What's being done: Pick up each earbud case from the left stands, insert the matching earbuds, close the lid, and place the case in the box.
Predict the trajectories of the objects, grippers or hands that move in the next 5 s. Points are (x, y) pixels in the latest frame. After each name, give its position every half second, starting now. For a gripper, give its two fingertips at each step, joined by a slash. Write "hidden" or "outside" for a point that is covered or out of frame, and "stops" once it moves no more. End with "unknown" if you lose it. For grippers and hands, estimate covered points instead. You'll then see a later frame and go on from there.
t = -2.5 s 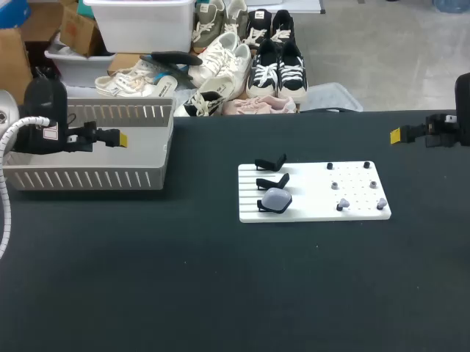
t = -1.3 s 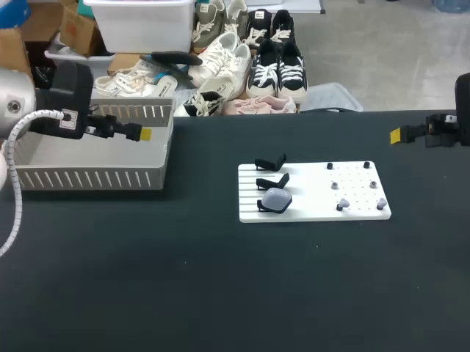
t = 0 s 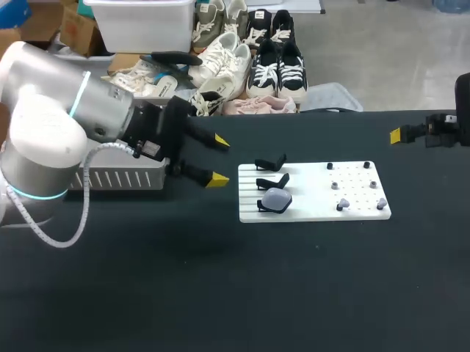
lavender earbud case: (276, 199) (276, 199) (276, 199) (276, 199) (276, 199) (276, 199) (276, 198) (276, 196) (278, 194) (287, 187) (294, 183)
robot's left gripper: (225, 148)/(223, 180) (240, 164)/(239, 195) (249, 180)/(249, 212) (261, 182)/(263, 209) (266, 187)/(268, 209) (269, 189)/(270, 208) (271, 190)/(271, 208) (273, 195)/(273, 205) (273, 191)/(273, 200) (282, 182)/(281, 193) (294, 182)/(294, 193)

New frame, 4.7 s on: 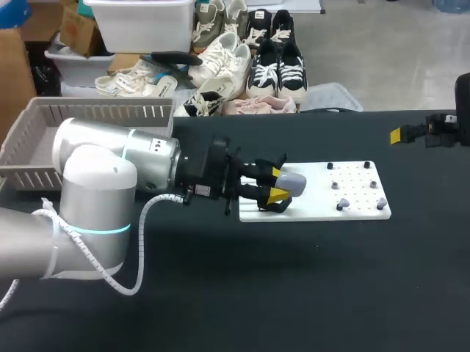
lavender earbud case: (290, 184) (297, 183) (303, 182) (308, 182) (314, 183) (319, 184) (321, 186) stops
robot's left gripper: (288, 182)/(287, 193) (296, 181)/(296, 192) (298, 179)/(298, 191) (298, 179)/(298, 191) (311, 180)/(311, 191) (317, 179)/(317, 190) (320, 183)/(320, 195) stops
robot's right gripper: (394, 139)/(426, 142) (394, 139)/(426, 142) (394, 139)/(426, 142) (394, 139)/(426, 142) (397, 143)/(429, 145) (392, 159)/(424, 156) (383, 179)/(414, 174) (374, 196)/(405, 186) (358, 203)/(388, 191) (335, 209)/(366, 197) (324, 207)/(357, 197)

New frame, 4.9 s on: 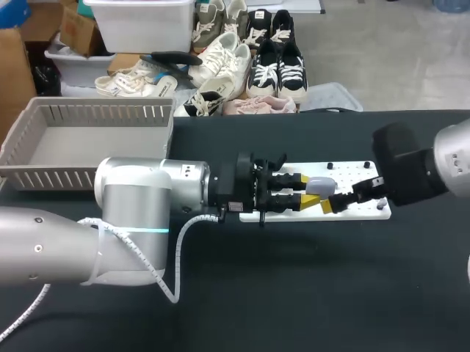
lavender earbud case: (320, 188) (320, 188) (320, 188) (320, 188) (320, 187) (321, 186) (313, 189) (306, 192) stops
robot's left gripper: (319, 186)/(319, 197) (319, 186)/(319, 197) (319, 186)/(319, 197) (319, 186)/(319, 197) (319, 186)/(319, 197) (319, 186)/(319, 197) (312, 188)/(312, 200) (303, 192)/(304, 203) stops
robot's right gripper: (325, 208)/(357, 197) (324, 201)/(357, 192) (326, 197)/(358, 189) (327, 196)/(360, 188) (327, 192)/(359, 184) (327, 175)/(359, 165) (353, 169)/(387, 159) (371, 188)/(405, 173) (381, 202)/(415, 187) (376, 204)/(406, 189) (372, 205)/(396, 192)

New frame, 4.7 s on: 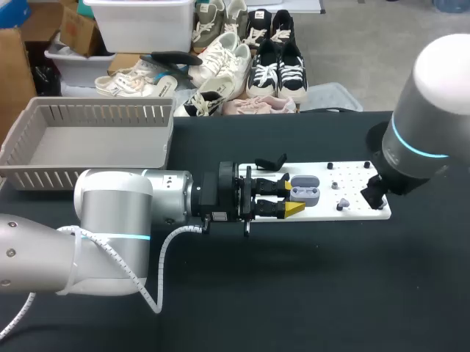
lavender earbud: (382, 203) (382, 203) (382, 203) (382, 203) (382, 203) (382, 203) (382, 203) (382, 203) (383, 198) (388, 191) (396, 187)
robot's right gripper: (376, 203)/(402, 190) (371, 205)/(395, 193) (372, 204)/(392, 193) (375, 208)/(393, 198) (376, 209)/(392, 200) (378, 209)/(391, 202) (381, 207)/(388, 204) (381, 207)/(387, 204) (381, 204)/(387, 201) (383, 196)/(390, 193) (394, 196)/(401, 194)

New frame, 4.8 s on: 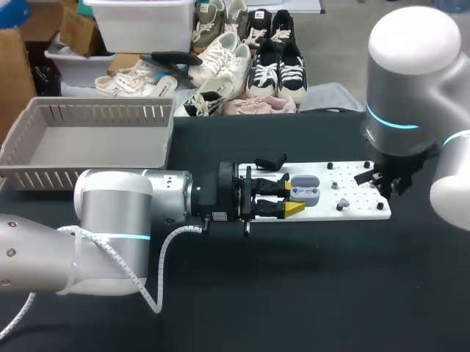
lavender earbud: (395, 186) (397, 187) (398, 188) (393, 186) (391, 184) (377, 188) (356, 194) (343, 192) (328, 188) (307, 183) hidden
robot's right gripper: (390, 194)/(396, 191) (395, 196)/(402, 194) (394, 197)/(402, 195) (389, 194)/(397, 193) (388, 188)/(396, 188) (375, 193)/(384, 194) (349, 199)/(358, 199) (344, 199)/(353, 199) (325, 194)/(333, 194) (306, 189)/(315, 188) (305, 187)/(314, 186)

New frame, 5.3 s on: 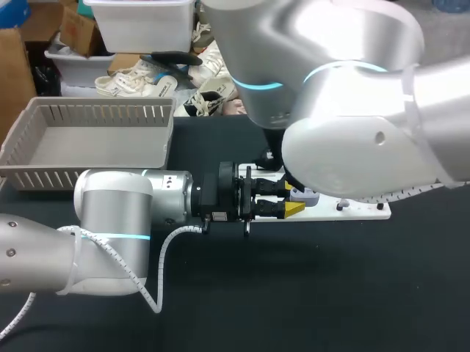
robot's right gripper: (307, 187)/(316, 186) (307, 190)/(315, 189) (307, 191)/(316, 190) (308, 191)/(316, 190) (309, 190)/(317, 189) (310, 190)/(318, 190) (310, 193)/(318, 192) (310, 194)/(318, 194) (302, 195)/(322, 193) (301, 185)/(327, 184) (336, 187)/(361, 189)

